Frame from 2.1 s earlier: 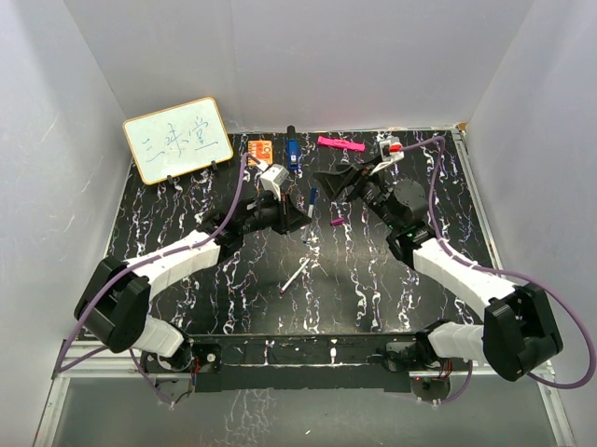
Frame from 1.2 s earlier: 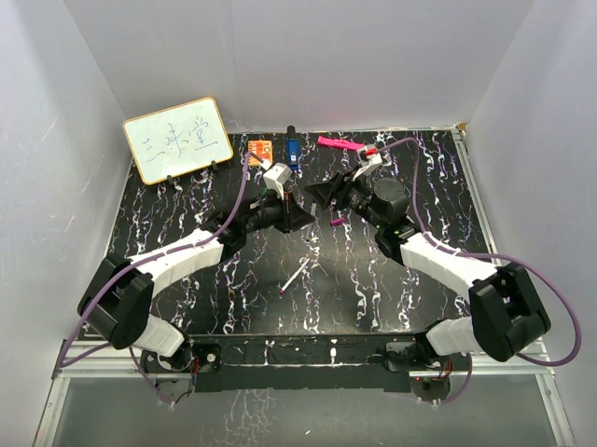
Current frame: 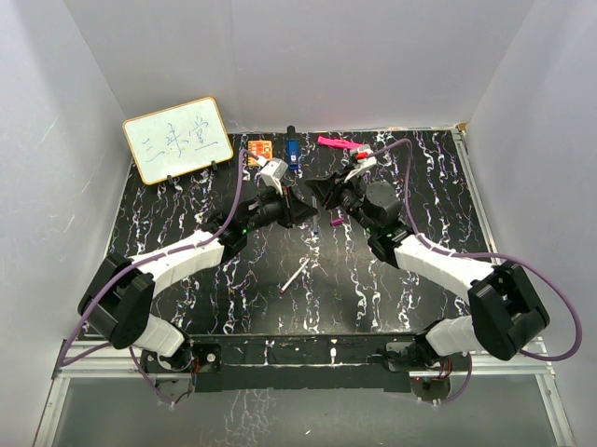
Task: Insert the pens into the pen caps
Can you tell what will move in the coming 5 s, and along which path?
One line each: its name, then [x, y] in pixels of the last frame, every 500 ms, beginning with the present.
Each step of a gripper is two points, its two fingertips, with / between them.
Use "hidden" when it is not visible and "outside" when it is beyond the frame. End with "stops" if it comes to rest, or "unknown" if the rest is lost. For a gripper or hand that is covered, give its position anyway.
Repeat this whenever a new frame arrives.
white pen with blue cap: [314, 211] [309, 210] [305, 212] [293, 220] [285, 225] [279, 220] [278, 212] stops
robot's left gripper: [315, 207]/[315, 207] [309, 206]/[309, 206] [306, 208]/[306, 208] [295, 220]/[295, 220] [287, 230]/[287, 230] [281, 221]/[281, 221] [278, 211]/[278, 211] [279, 212]/[281, 212] [277, 210]/[284, 211] [276, 200]/[283, 202] [286, 248]/[296, 253]
robot's right gripper: [307, 181]/[308, 180] [304, 181]/[305, 181] [301, 182]/[303, 182] [292, 184]/[302, 180] [295, 173]/[322, 166] [306, 173]/[336, 169] [310, 177]/[339, 174] [310, 178]/[340, 175] [319, 177]/[350, 178] [344, 177]/[367, 184] [345, 194]/[363, 200]

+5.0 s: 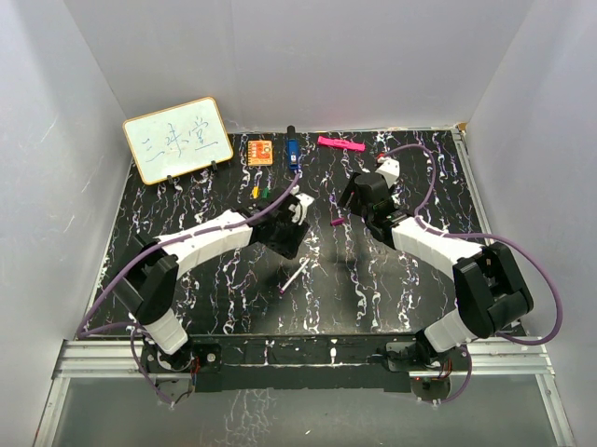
white pen with magenta end: [295, 276] [295, 276] [295, 276] [294, 273] [293, 267] [289, 261] [281, 248] [273, 239] [269, 237] [266, 233] [265, 232]
robot's left gripper: [286, 248]/[296, 254] [286, 269]/[298, 277] [287, 271]/[298, 279] [291, 271]/[296, 274] [293, 262]/[294, 263] [293, 258]/[294, 259] [280, 247]/[281, 247] [275, 235]/[276, 236] [271, 233]/[273, 234] [268, 230]/[269, 231] [268, 227]/[269, 228]
robot's right gripper: [345, 194]/[363, 200] [344, 194]/[364, 201] [344, 194]/[363, 201] [344, 194]/[363, 201] [346, 193]/[365, 200] [347, 205]/[359, 210] [337, 214]/[351, 221] [331, 218]/[346, 225] [333, 216]/[344, 221] [338, 221]/[343, 223] [338, 223]/[341, 224]

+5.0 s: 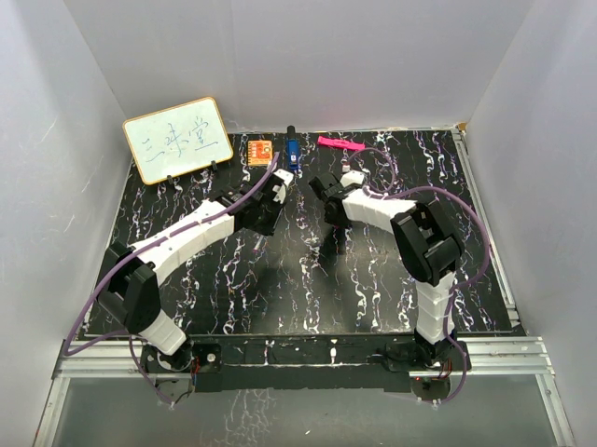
white pen with magenta end: [265, 232] [264, 232] [262, 232] [261, 232] [260, 232] [263, 232] [268, 234] [286, 234] [309, 226] [319, 217] [321, 215]
magenta pen cap: hidden hidden hidden hidden hidden hidden hidden [340, 185] [332, 174] [328, 173] [327, 175]
robot's left gripper: [268, 227]/[269, 228] [267, 227]/[268, 228] [264, 227]/[265, 228] [264, 227]/[265, 227] [263, 225]/[265, 225] [265, 225]/[266, 226] [271, 226]/[272, 227] [286, 233]/[287, 233] [315, 223]/[315, 224] [320, 213]/[321, 214] [323, 214]/[324, 215]
robot's right gripper: [337, 223]/[341, 224] [338, 225]/[338, 225] [336, 225]/[336, 225] [335, 222]/[336, 222] [341, 194]/[341, 194] [346, 191]/[347, 191] [349, 188]/[350, 188] [342, 189]/[342, 189] [330, 172]/[331, 172] stops

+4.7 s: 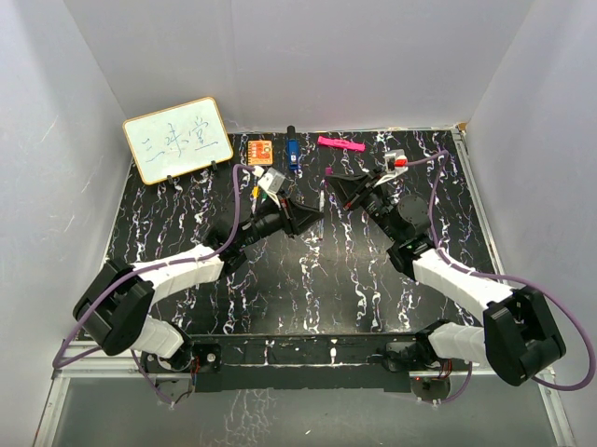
white pen with magenta end: [321, 214] [322, 215] [323, 216] [322, 215] [323, 213] [323, 207] [319, 202] [314, 198] [308, 199] [302, 199] [296, 207]
magenta pen cap: [327, 174] [326, 176] [325, 179] [324, 181] [323, 184] [322, 180] [317, 177] [312, 174] [306, 174] [300, 174] [297, 183]
robot's left gripper: [322, 212]/[322, 213] [323, 214]/[324, 215] [323, 214]/[323, 215] [322, 213]/[323, 214] [323, 210]/[324, 211] [323, 203]/[324, 203] [318, 196]/[319, 196] [311, 190]/[312, 190] [307, 188]/[307, 188] [301, 192]/[302, 193] [288, 205]/[289, 206]
robot's right gripper: [329, 175]/[329, 175] [328, 175]/[328, 175] [326, 180]/[326, 180] [325, 181]/[325, 181] [323, 185]/[324, 185] [322, 183]/[322, 183] [317, 180]/[318, 180] [312, 177]/[312, 176] [306, 176]/[307, 176] [300, 176]/[302, 176] [310, 156]/[337, 151]

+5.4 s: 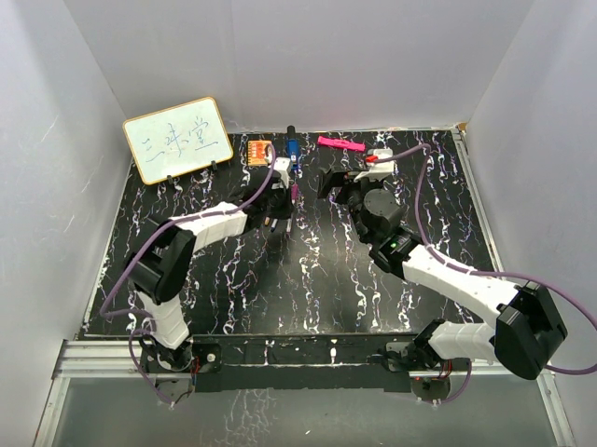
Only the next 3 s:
magenta pen cap: [294, 192] [299, 196] [300, 201] stops
robot's left gripper: [293, 208]/[294, 208] [293, 210]/[294, 210] [288, 214]/[294, 215] [277, 191]/[299, 194] [204, 180]/[235, 174] [146, 213]/[173, 194] [150, 214]/[176, 195]
robot's right gripper: [322, 168]/[353, 167] [324, 173]/[355, 173] [324, 173]/[355, 174] [325, 175]/[357, 176] [397, 168]/[424, 183] [429, 169]/[453, 192] [425, 175]/[449, 197]

